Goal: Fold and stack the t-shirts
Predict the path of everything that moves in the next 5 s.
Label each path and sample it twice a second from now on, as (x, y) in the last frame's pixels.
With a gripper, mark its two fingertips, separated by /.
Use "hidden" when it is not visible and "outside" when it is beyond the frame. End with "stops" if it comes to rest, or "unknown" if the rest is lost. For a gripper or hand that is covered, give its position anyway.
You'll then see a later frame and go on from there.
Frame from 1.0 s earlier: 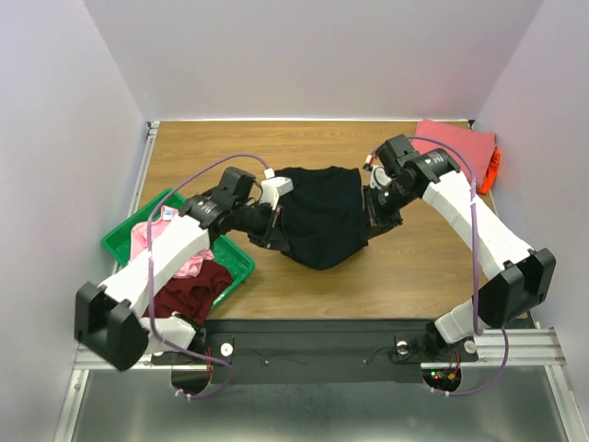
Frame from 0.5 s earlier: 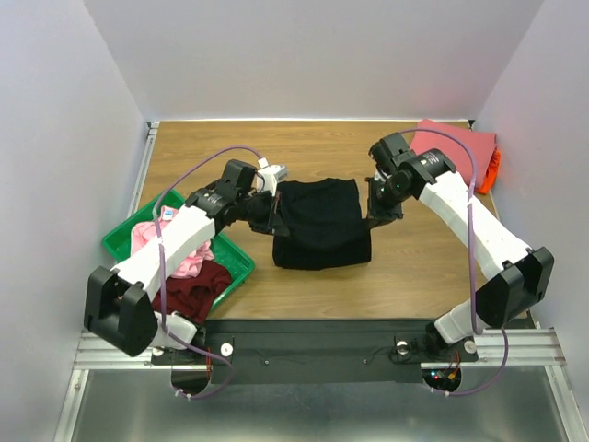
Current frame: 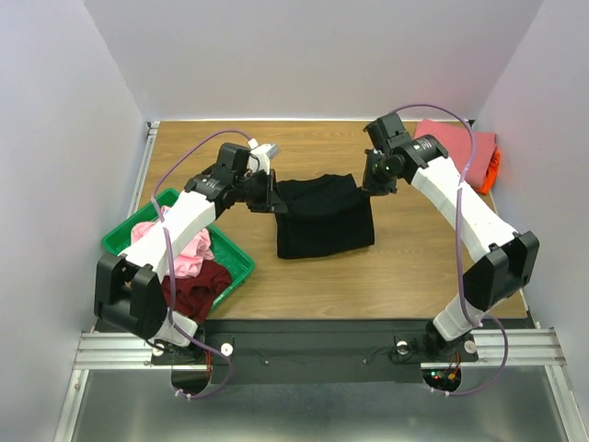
black t-shirt: (324, 216) (322, 215) (321, 205) (319, 202) (319, 202) (319, 202) (318, 202) (314, 206) (308, 209) (335, 189) (363, 170)
robot's left gripper: (287, 210)/(287, 210) (283, 201)/(283, 201) (270, 179)/(289, 175) (262, 154)/(286, 147) (269, 190)/(290, 183) (274, 193)/(294, 186) (278, 199)/(295, 193) (290, 203)/(304, 198) (296, 206)/(308, 201) (290, 207)/(307, 201) (281, 210)/(300, 204)
robot's right gripper: (367, 194)/(367, 194) (360, 187)/(360, 187) (350, 165)/(363, 168) (364, 156)/(384, 163) (356, 188)/(373, 197) (351, 193)/(367, 202) (347, 194)/(361, 202) (316, 198)/(331, 204) (307, 204)/(314, 207) (323, 206)/(325, 207) (372, 166)/(375, 167)

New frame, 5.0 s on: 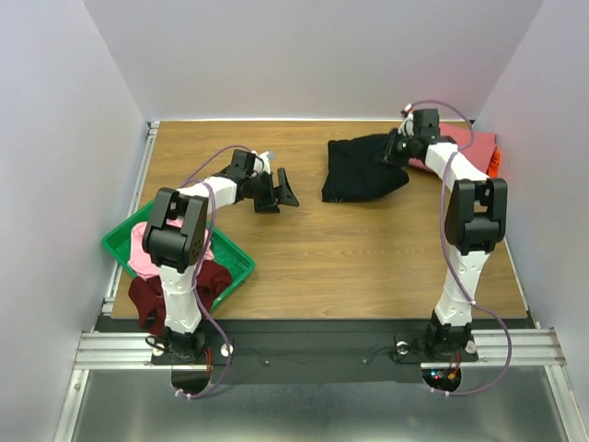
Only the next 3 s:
black t-shirt: (364, 168) (422, 119) (435, 131) (441, 137) (445, 142) stops
robot's left gripper: (280, 210)/(300, 204) (279, 212)/(299, 206) (279, 212)/(298, 207) (278, 212)/(298, 207) (270, 209)/(292, 204) (255, 186)/(280, 181) (253, 176)/(280, 171)
robot's right gripper: (373, 162)/(376, 163) (419, 106)/(422, 107) (443, 118)/(446, 120) (459, 127)/(470, 131) (469, 133)/(499, 143) (435, 142)/(469, 149) (347, 196)/(376, 198)

